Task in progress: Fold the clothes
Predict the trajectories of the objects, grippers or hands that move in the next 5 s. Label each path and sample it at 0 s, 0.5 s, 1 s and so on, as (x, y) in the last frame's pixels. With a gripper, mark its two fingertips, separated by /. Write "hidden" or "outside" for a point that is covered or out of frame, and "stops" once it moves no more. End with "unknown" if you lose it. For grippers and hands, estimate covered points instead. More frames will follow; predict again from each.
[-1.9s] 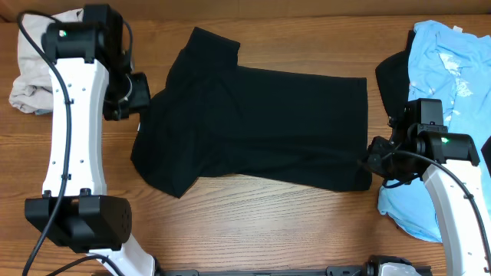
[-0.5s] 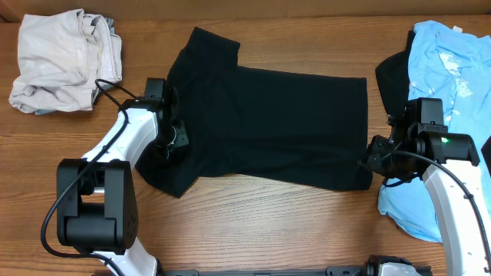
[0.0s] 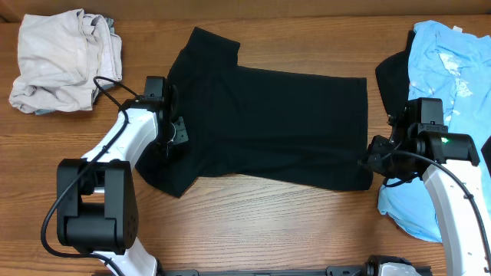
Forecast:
robot's left gripper: (169, 144)/(180, 141) (173, 142)/(173, 142) (154, 113)/(154, 113) (163, 127)/(180, 126) (172, 147)/(186, 147) (179, 149)/(179, 149) (157, 109)/(157, 109) (157, 71)/(157, 71) (155, 101)/(156, 101) (144, 114)/(144, 114) (155, 96)/(156, 96)
robot's right gripper: (370, 163)/(370, 163) (370, 163)/(370, 163) (370, 163)/(370, 163) (370, 163)/(370, 163) (371, 163)/(371, 163) (371, 164)/(371, 164) (371, 164)/(371, 164) (371, 156)/(371, 156) (375, 170)/(375, 170) (384, 182)/(384, 182) (376, 172)/(376, 173)

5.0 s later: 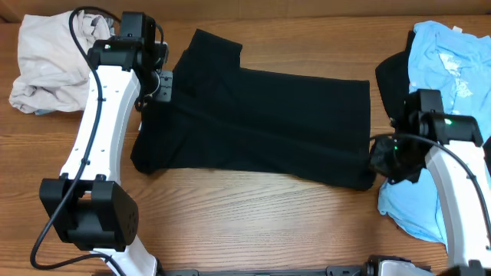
robot's left gripper: (155, 96)/(156, 96) (160, 90)/(160, 90) (149, 98)/(183, 101) (118, 96)/(164, 96) (134, 135)/(173, 133) (154, 135)/(175, 137) (165, 136)/(165, 137) (146, 103)/(151, 103) (128, 118)/(163, 119) (143, 139)/(168, 136) (140, 133)/(164, 131)
robot's right gripper: (376, 172)/(376, 173) (369, 148)/(369, 148) (351, 137)/(386, 151) (359, 147)/(396, 164) (350, 163)/(385, 180) (351, 163)/(384, 178) (351, 164)/(384, 178) (351, 163)/(384, 177) (350, 168)/(377, 181) (339, 183)/(361, 194) (338, 183)/(351, 189)

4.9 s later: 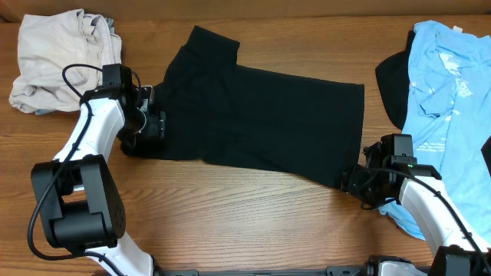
black T-shirt: (245, 115) (245, 115) (250, 117) (251, 118) (251, 118) (251, 118) (248, 121) (242, 132) (239, 142) stops
robot's left gripper: (141, 133)/(165, 131) (139, 130)/(163, 128) (134, 130)/(159, 129) (132, 134)/(157, 133) (160, 104)/(187, 106) (184, 87)/(211, 94) (178, 108)/(204, 113) (171, 123)/(197, 127) (160, 139)/(189, 142) (148, 76)/(185, 77) (153, 44)/(186, 47)
robot's right gripper: (338, 184)/(353, 192) (339, 183)/(346, 187) (356, 185)/(356, 185) (365, 182)/(380, 189) (341, 141)/(359, 146) (332, 131)/(348, 135) (332, 136)/(349, 140) (333, 154)/(352, 160) (333, 171)/(353, 178) (338, 97)/(361, 103) (339, 78)/(363, 82)

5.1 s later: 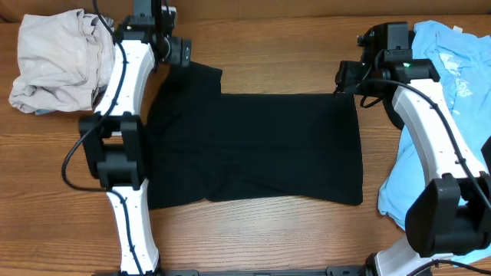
black T-shirt: (239, 143) (239, 143) (239, 143) (239, 143) (238, 141) (236, 137) (236, 136) (236, 135) (236, 134) (235, 136) (233, 140)
robot's left gripper: (154, 52)/(185, 55) (155, 57)/(183, 60) (162, 62)/(185, 65) (179, 63)/(186, 65) (180, 68)/(180, 68) (172, 43)/(173, 43) (174, 43)/(174, 43) (175, 43)/(175, 43) (173, 40)/(173, 40) (169, 50)/(169, 50) (171, 57)/(171, 57)
robot's right gripper: (338, 81)/(362, 84) (339, 84)/(362, 87) (341, 86)/(364, 89) (341, 85)/(364, 88) (345, 67)/(362, 70) (336, 81)/(351, 83) (333, 88)/(350, 90) (339, 87)/(356, 90) (344, 91)/(344, 91) (357, 95)/(357, 95) (354, 118)/(354, 118)

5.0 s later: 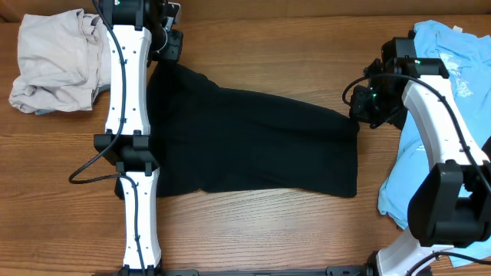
black T-shirt: (233, 140) (234, 150) (236, 158) (236, 158) (236, 158) (236, 158) (236, 158) (236, 158) (236, 158) (236, 158) (239, 157)
robot's left gripper: (171, 57)/(171, 57) (168, 93)/(168, 93) (160, 132)/(160, 132) (154, 132)/(155, 132) (139, 131)/(169, 136) (173, 111)/(197, 119) (193, 121)/(193, 121) (196, 141)/(196, 141) (204, 168)/(204, 168) (205, 128)/(205, 128) (192, 107)/(193, 107)
robot's right gripper: (354, 118)/(354, 118) (354, 131)/(354, 131) (360, 139)/(360, 139) (358, 151)/(358, 151) (349, 149)/(369, 156) (348, 142)/(371, 150) (348, 141)/(371, 148) (347, 139)/(372, 147) (347, 139)/(372, 147) (343, 150)/(370, 159) (342, 162)/(353, 167)

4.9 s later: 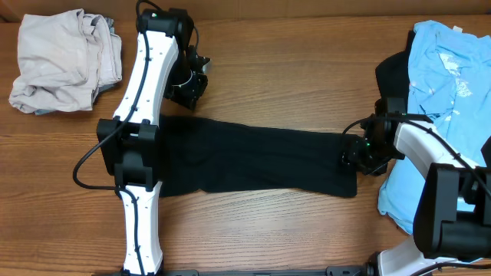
black T-shirt: (236, 158) (255, 153) (270, 149) (265, 150) (250, 151) (240, 152) stops
robot's left gripper: (193, 108)/(194, 108) (190, 105)/(190, 105) (173, 103)/(173, 103) (168, 75)/(168, 75) (169, 51)/(170, 51) (169, 51)/(170, 51) (169, 53)/(170, 53) (165, 61)/(180, 62) (163, 119)/(177, 120) (164, 149)/(187, 151) (161, 157)/(191, 158)
robot's right gripper: (341, 162)/(357, 169) (351, 157)/(351, 157) (383, 127)/(383, 128) (362, 125)/(362, 125) (315, 126)/(315, 126) (270, 130)/(273, 130) (245, 149)/(271, 144) (286, 139)/(319, 142) (317, 125)/(350, 134) stops

